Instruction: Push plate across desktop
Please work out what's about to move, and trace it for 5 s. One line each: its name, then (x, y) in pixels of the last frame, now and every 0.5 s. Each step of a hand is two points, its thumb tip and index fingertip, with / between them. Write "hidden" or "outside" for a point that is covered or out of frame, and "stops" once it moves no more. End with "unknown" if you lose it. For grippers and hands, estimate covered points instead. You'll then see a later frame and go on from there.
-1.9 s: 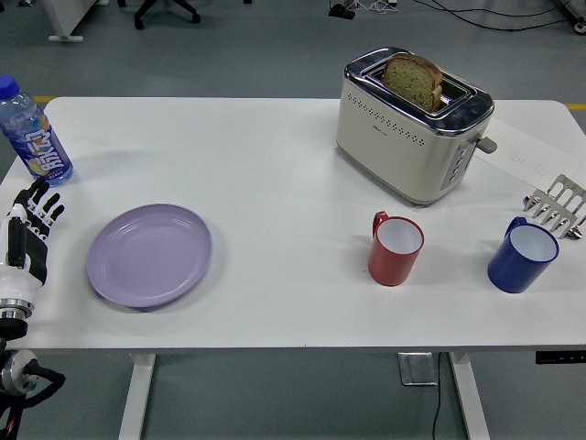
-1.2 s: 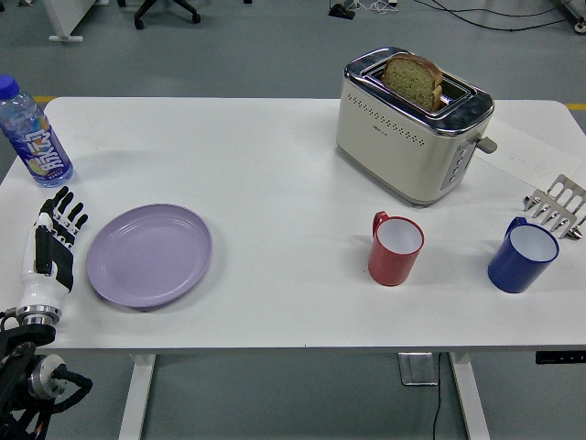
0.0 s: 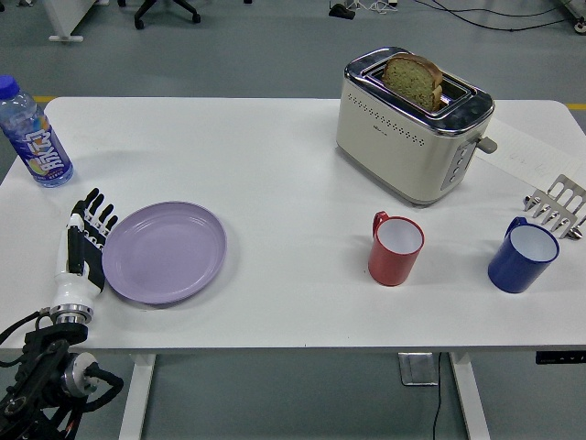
purple plate: (164, 253) (175, 251) (191, 249) (203, 248) (214, 248) (228, 251) (242, 255) (255, 261) (268, 267) (282, 273) (291, 278)
black and white robot hand: (82, 202)/(96, 189) (94, 198)/(108, 185) (114, 191)/(128, 179) (130, 189)/(144, 177) (143, 191)/(158, 179) (159, 194)/(173, 183) (175, 198)/(190, 187) (192, 203)/(207, 192) (209, 207)/(225, 196) (225, 208)/(241, 198) (235, 209)/(252, 200)

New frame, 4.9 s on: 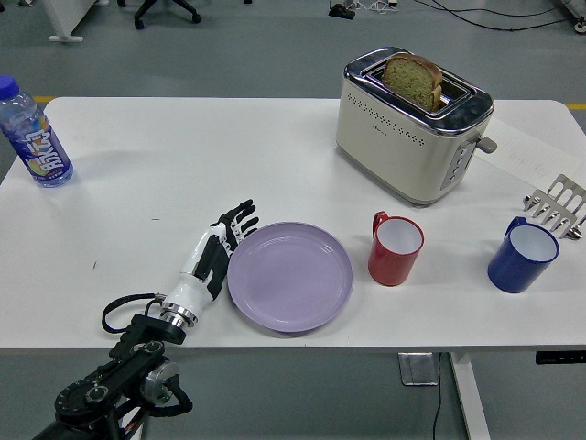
black and white robot hand: (234, 210)/(251, 201) (238, 207)/(255, 198) (208, 185)/(225, 175) (138, 160)/(156, 149) (49, 157)/(71, 144) (15, 165)/(39, 156) (20, 168)/(47, 164) (16, 164)/(44, 160) (12, 160)/(40, 156) (16, 164)/(43, 159) (16, 166)/(44, 162)

